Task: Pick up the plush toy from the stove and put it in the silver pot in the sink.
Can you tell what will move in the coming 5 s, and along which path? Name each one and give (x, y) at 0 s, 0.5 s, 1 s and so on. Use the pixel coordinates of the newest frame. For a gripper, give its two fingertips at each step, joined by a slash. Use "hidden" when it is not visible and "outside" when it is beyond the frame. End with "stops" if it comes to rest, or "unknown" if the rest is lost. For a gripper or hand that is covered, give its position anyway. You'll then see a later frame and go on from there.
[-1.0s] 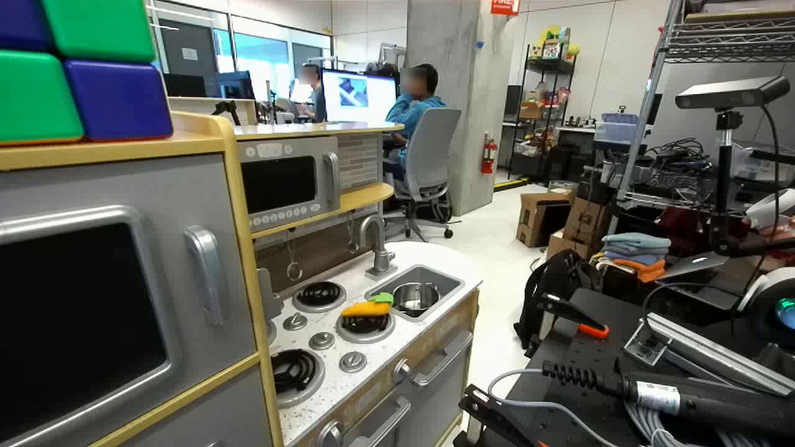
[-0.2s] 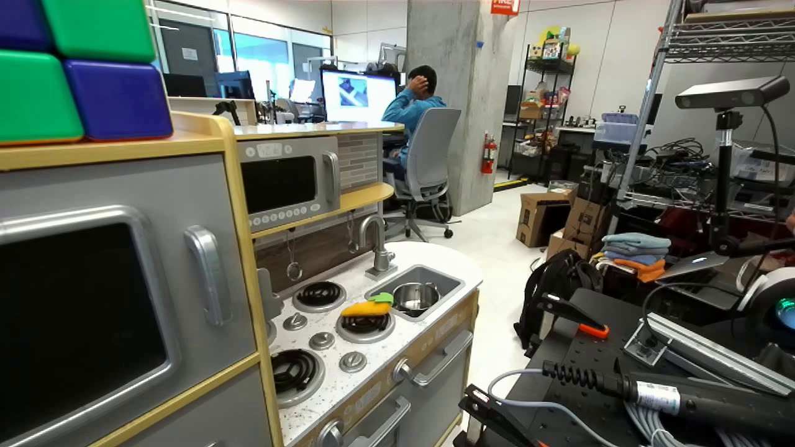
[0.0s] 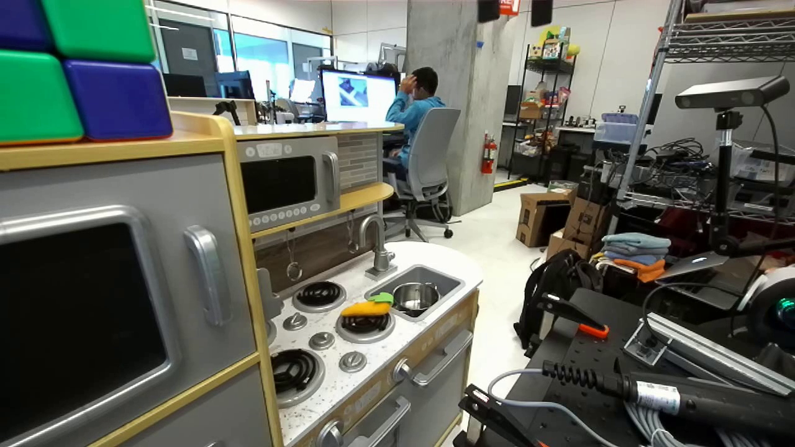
gripper: (555, 11)/(510, 7) (455, 155)/(402, 163) (443, 184)/(393, 195) (455, 186)/(422, 204) (450, 201)/(433, 221) (416, 201)/(397, 222) (386, 230)/(365, 253) (383, 232)/(362, 254) (389, 236)/(382, 263) (388, 243)/(384, 271) (390, 262)/(383, 290)

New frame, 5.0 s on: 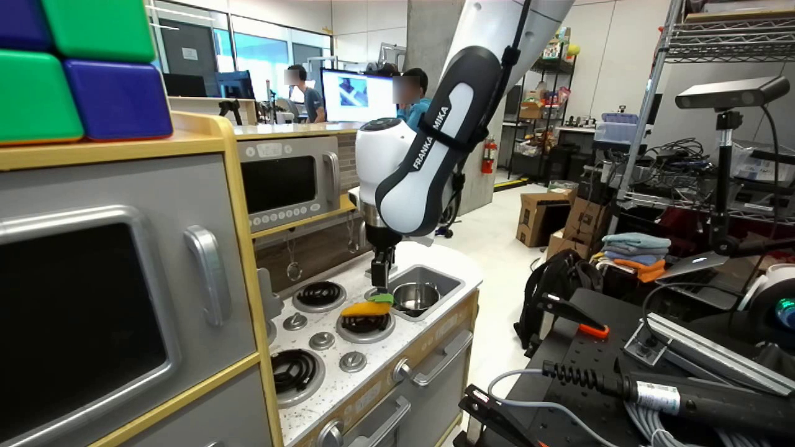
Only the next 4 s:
orange plush carrot with green leaves: (368, 307) (368, 307) (368, 307) (374, 302) (395, 288) (415, 274) (410, 283) (409, 298) (409, 300)
gripper: (390, 262)/(383, 290) (387, 277)/(381, 305) (387, 289)/(383, 314) (383, 297)/(382, 306) (424, 262)/(422, 266) (431, 272)/(429, 276) (423, 281)/(420, 285) (419, 271)/(408, 286) (422, 258)/(406, 278)

